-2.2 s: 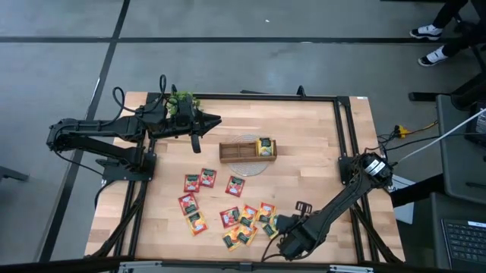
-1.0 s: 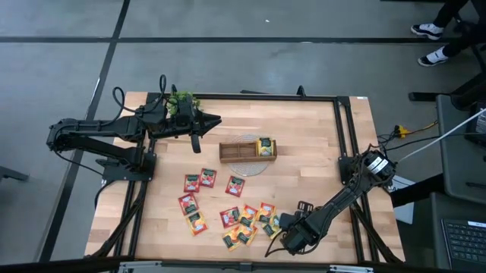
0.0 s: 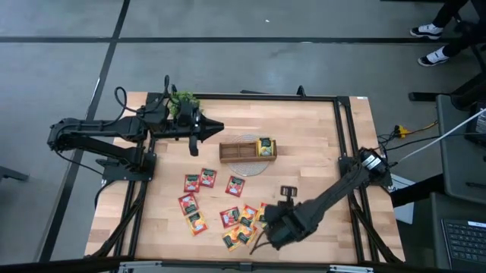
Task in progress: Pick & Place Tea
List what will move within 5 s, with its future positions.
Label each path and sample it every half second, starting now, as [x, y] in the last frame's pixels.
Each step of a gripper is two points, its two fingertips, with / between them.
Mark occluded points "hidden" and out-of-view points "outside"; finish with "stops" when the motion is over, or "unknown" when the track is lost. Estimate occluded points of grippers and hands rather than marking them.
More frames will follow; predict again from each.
robot's left gripper: [224, 125]/[224, 128] [225, 128]/[225, 130] [226, 128]/[226, 131] [240, 133]/[240, 140] [248, 129]/[250, 134] [250, 130]/[252, 133] [251, 131]/[252, 133] [251, 133]/[251, 133] [251, 134]/[252, 134] [250, 140]/[250, 141] [245, 145]/[244, 145]
robot's right gripper: [279, 210]/[279, 208] [264, 180]/[264, 178] [259, 150]/[260, 148] [256, 137]/[257, 134] [256, 134]/[257, 131] [256, 134]/[257, 131] [255, 134]/[255, 131] [253, 135]/[253, 132] [258, 145]/[261, 134] [268, 154]/[276, 140] [259, 153]/[266, 139]

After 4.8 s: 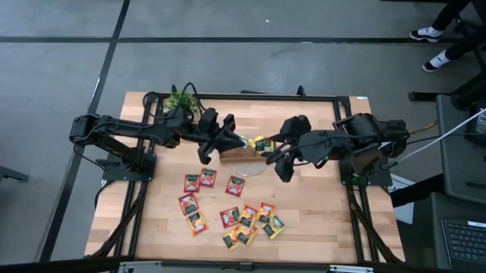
yellow tea packet: [255, 143] [252, 144] [252, 145] [252, 148] [253, 149] [255, 147] [254, 141] [250, 139] [245, 139] stops
robot's left gripper: [245, 143]/[245, 143] [243, 143]/[242, 144] [242, 145]/[241, 145] [243, 144]/[241, 146] [243, 141]/[236, 148] [247, 144]/[240, 152] [248, 149]/[241, 156] [249, 137]/[244, 146] stops
robot's right gripper: [262, 154]/[270, 139] [257, 155]/[264, 141] [251, 153]/[255, 144] [253, 150]/[253, 150] [263, 152]/[263, 152] [262, 148]/[262, 148] [261, 139]/[261, 139] [257, 138]/[257, 138] [250, 140]/[250, 140] stops

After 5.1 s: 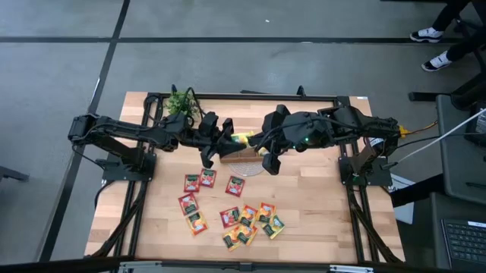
yellow tea packet: [243, 140] [249, 140] [262, 141] [264, 144] [267, 146] [266, 145] [266, 144] [266, 144] [265, 145] [265, 146] hidden
robot's left gripper: [247, 144]/[246, 146] [248, 141]/[245, 147] [248, 142]/[241, 150] [240, 138]/[233, 146] [232, 131]/[226, 140] [232, 124]/[226, 132] [231, 115]/[227, 123] [230, 108]/[227, 116] stops
robot's right gripper: [250, 141]/[250, 141] [253, 143]/[253, 143] [266, 142]/[266, 142] [270, 137]/[270, 137] [272, 141]/[272, 141] [270, 139]/[270, 139] [268, 137]/[268, 137] [268, 142]/[268, 142] [268, 142]/[267, 139] [268, 143]/[267, 139] [269, 161]/[269, 156]

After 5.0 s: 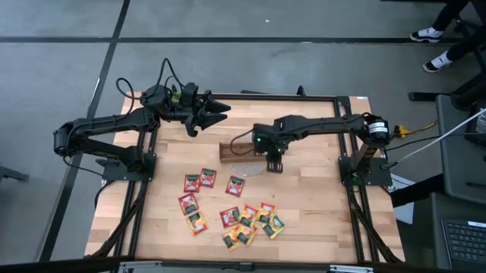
yellow tea packet: [273, 227] [273, 227] hidden hidden hidden hidden hidden hidden hidden [252, 148] [249, 141]
robot's left gripper: [230, 108]/[227, 116] [232, 116]/[228, 124] [233, 128]/[228, 135] [233, 134]/[227, 141] [232, 136]/[227, 143] [232, 136]/[227, 143] [232, 136]/[227, 143] [232, 135]/[227, 143] [234, 129]/[231, 138] [233, 133]/[233, 143] [235, 137]/[238, 146]
robot's right gripper: [269, 161]/[269, 156] [269, 192]/[275, 183] [270, 217]/[277, 209] [275, 223]/[282, 214] [278, 226]/[284, 217] [280, 224]/[280, 223] [281, 222]/[281, 221] [277, 205]/[278, 205] [261, 168]/[261, 167] [260, 144]/[260, 144] [254, 135]/[255, 134]

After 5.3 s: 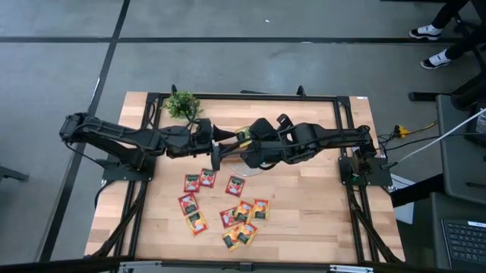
yellow tea packet: [247, 136] [245, 136] [244, 136] [242, 130] [240, 124] [239, 134] [237, 143] stops
robot's left gripper: [237, 134]/[240, 144] [239, 131]/[241, 137] [241, 135]/[241, 135] [240, 128]/[240, 128] [237, 122]/[237, 122] [234, 137]/[234, 137] [235, 144]/[234, 144] stops
robot's right gripper: [254, 134]/[254, 134] [250, 134]/[250, 133] [249, 135]/[251, 133] [259, 135]/[268, 124] [269, 126]/[278, 116] [261, 135]/[265, 122] [244, 143]/[245, 131] [241, 151]/[241, 143] [242, 151]/[241, 146] stops

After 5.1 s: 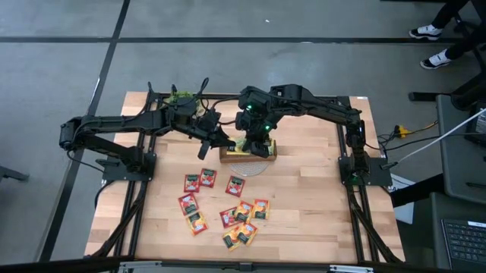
yellow tea packet: [238, 146] [238, 146] [240, 146] [242, 146] [242, 142] [241, 138] [241, 136] [244, 132] [255, 137] [264, 141] [267, 140]
robot's left gripper: [235, 144]/[235, 144] [235, 144]/[235, 144] [235, 144]/[235, 144] [235, 141]/[234, 145] [236, 139]/[235, 144] [237, 135]/[236, 139] [236, 138]/[236, 138] [238, 134]/[238, 134] [254, 140]/[254, 140] [259, 135]/[259, 136] [263, 138]/[263, 138]
robot's right gripper: [243, 151]/[243, 149] [243, 154]/[242, 145] [243, 150]/[243, 149] [248, 150]/[248, 149] [249, 143]/[249, 142] [246, 141]/[246, 140] [246, 142]/[246, 139] [261, 124]/[262, 116] [274, 107]/[276, 99] [279, 111]/[281, 104] [282, 114]/[284, 106]

